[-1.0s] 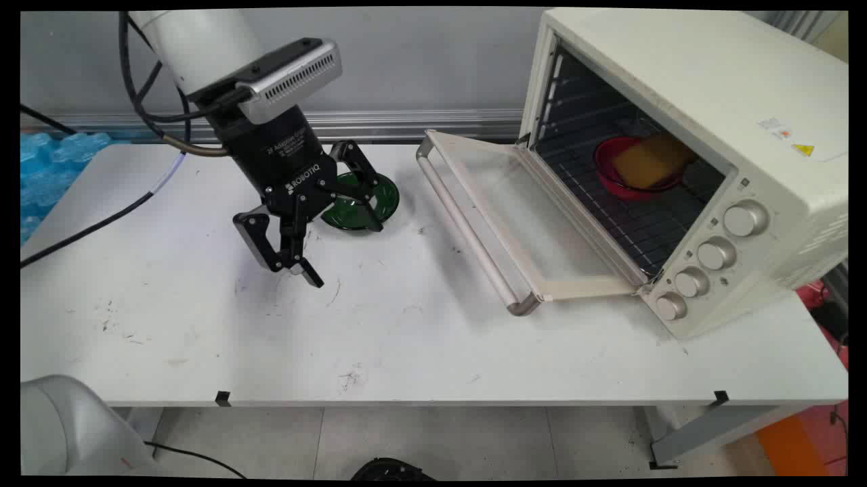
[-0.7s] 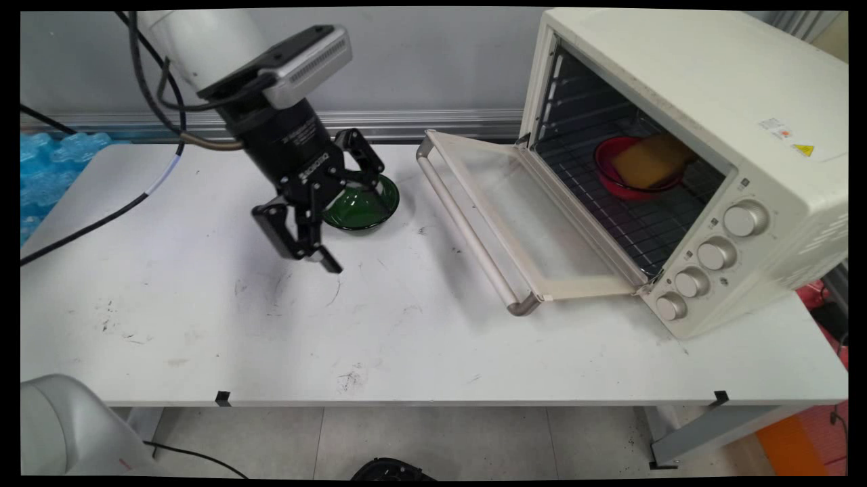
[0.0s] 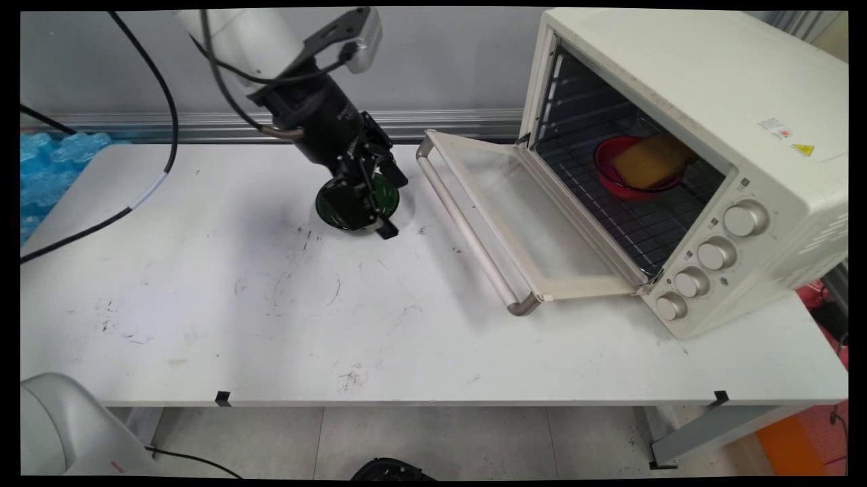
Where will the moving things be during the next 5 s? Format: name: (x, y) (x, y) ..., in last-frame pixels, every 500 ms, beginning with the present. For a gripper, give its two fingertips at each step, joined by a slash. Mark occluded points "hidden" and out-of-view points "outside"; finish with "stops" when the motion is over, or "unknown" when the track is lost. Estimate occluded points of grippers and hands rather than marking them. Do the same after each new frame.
oven door with glass window: (526, 221) (526, 221) (526, 221) (526, 221) (526, 221) (526, 220) (530, 218) (536, 213) (547, 202) (566, 183) (591, 164)
black two-finger gripper: (393, 235)/(404, 184) (411, 236)/(405, 191) (421, 242)/(412, 199) (434, 245)/(424, 203) (446, 241)/(437, 211) (452, 230)/(446, 220) (459, 226)/(453, 217) (469, 219)/(463, 211) (486, 205)/(481, 198) (516, 181)/(510, 175) (543, 158)/(538, 152)

